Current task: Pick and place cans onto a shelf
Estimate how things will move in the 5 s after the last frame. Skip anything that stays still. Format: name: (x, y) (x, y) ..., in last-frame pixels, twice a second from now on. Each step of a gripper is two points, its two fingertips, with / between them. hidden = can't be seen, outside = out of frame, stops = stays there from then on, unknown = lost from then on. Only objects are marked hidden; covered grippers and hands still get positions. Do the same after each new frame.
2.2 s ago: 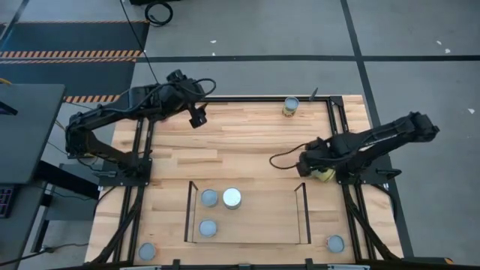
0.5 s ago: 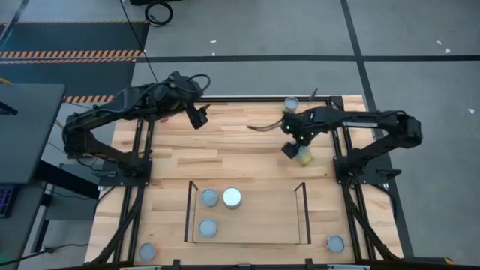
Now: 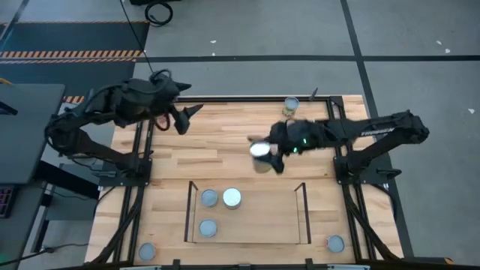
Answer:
yellow can with shiny lid: (261, 157) (246, 200) (234, 225) (231, 230) stops
robot's left gripper: (191, 86)/(203, 104) (194, 97)/(204, 113) (195, 105)/(204, 123) (195, 114)/(202, 133) (195, 113)/(202, 132) (194, 114)/(202, 133) (188, 113)/(196, 132) (179, 110)/(189, 127) (197, 109)/(207, 127) (195, 73)/(207, 89) (192, 62)/(206, 75)
robot's right gripper: (255, 159)/(259, 144) (244, 220)/(241, 198) (230, 237)/(228, 216) (227, 242)/(226, 221) (229, 243)/(227, 220) (227, 241)/(225, 218) (234, 211)/(235, 187) (272, 134)/(279, 116) (281, 112)/(290, 98) (293, 108)/(297, 92) (295, 116)/(297, 101)

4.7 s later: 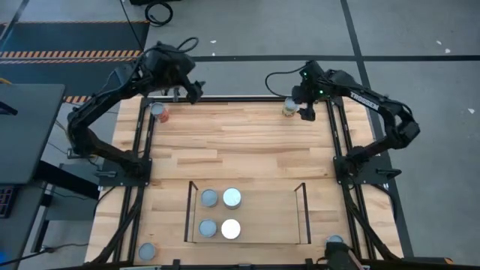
yellow can with grey lid: (290, 106) (290, 106) (290, 106) (280, 113) (271, 120) (264, 137) (261, 169) (259, 202) (257, 204) hidden hidden
robot's left gripper: (192, 67)/(205, 82) (193, 59)/(207, 72) (192, 61)/(207, 73) (192, 61)/(207, 73) (186, 63)/(200, 77) (180, 79)/(193, 93) (168, 110)/(181, 122) (165, 120)/(177, 134) stops
robot's right gripper: (296, 113)/(297, 98) (292, 111)/(294, 95) (288, 113)/(291, 99) (288, 111)/(290, 101) (276, 112)/(281, 100) (259, 146)/(263, 131) (261, 201)/(262, 184) (259, 211)/(260, 194) (261, 212)/(261, 195) (260, 210)/(260, 190) (258, 208)/(259, 191)

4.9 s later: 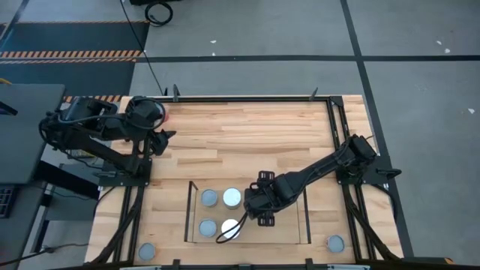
robot's left gripper: (164, 117)/(177, 132) (164, 116)/(177, 131) (164, 115)/(176, 131) (163, 113)/(176, 128) (163, 113)/(177, 128) (163, 113)/(176, 128) (163, 113)/(176, 128) (163, 111)/(176, 127) (162, 109)/(176, 125) (162, 109)/(176, 124) (155, 95)/(174, 102)
robot's right gripper: (259, 210)/(259, 191) (257, 209)/(257, 192) (254, 211)/(254, 192) (255, 212)/(254, 193) (248, 210)/(249, 192) (248, 210)/(249, 192) (276, 208)/(275, 190) (269, 206)/(269, 188) (268, 206)/(267, 188) (275, 206)/(274, 187) (272, 171)/(274, 151)

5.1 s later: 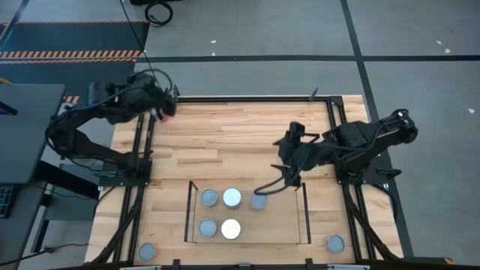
robot's left gripper: (152, 90)/(172, 96) (149, 93)/(167, 91) (153, 102)/(169, 97) (151, 102)/(165, 95) (158, 107)/(170, 104) (170, 109)/(172, 108) (201, 106)/(202, 106) (231, 130)/(231, 131) (232, 145)/(232, 146) (229, 142)/(233, 148) (211, 132)/(218, 146)
robot's right gripper: (271, 165)/(273, 145) (258, 127)/(263, 107) (262, 101)/(269, 81) (268, 104)/(274, 85) (275, 104)/(279, 85) (278, 98)/(283, 80) (281, 95)/(287, 76) (285, 96)/(292, 78) (287, 138)/(288, 116) (284, 176)/(282, 153) (265, 185)/(264, 163)

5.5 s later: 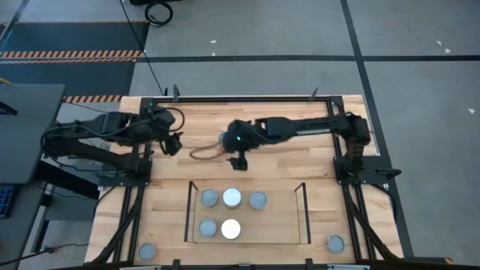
red can: (226, 143) (226, 143) (226, 143) (226, 143) (226, 142) (241, 186) (249, 208) (253, 218) (257, 228) stops
robot's left gripper: (173, 120)/(184, 133) (175, 116)/(187, 127) (172, 102)/(184, 112) (171, 97)/(183, 107) stops
robot's right gripper: (227, 161)/(227, 141) (221, 149)/(220, 132) (220, 148)/(220, 131) (223, 149)/(223, 134) (223, 147)/(222, 135) (243, 189)/(230, 175) (275, 231)/(257, 226) (272, 237)/(255, 234) (267, 239)/(250, 234) stops

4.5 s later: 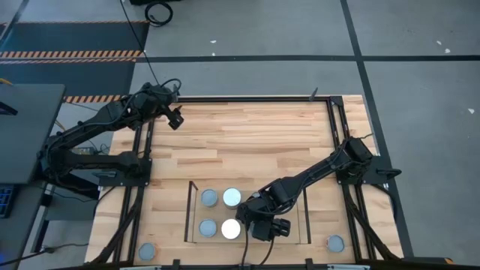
purple can: (335, 244) (335, 244) (335, 244) (335, 244) (335, 244) (335, 244) (335, 244) (335, 242) (331, 234) (324, 222) (296, 197)
robot's right gripper: (267, 238)/(249, 232) (267, 239)/(248, 232) (284, 234)/(263, 222) (322, 221)/(313, 197) (357, 258)/(350, 232) (342, 255)/(343, 231) (337, 258)/(340, 236) (333, 255)/(339, 235) (337, 250)/(341, 235) (349, 248)/(340, 229) (302, 209)/(293, 192)

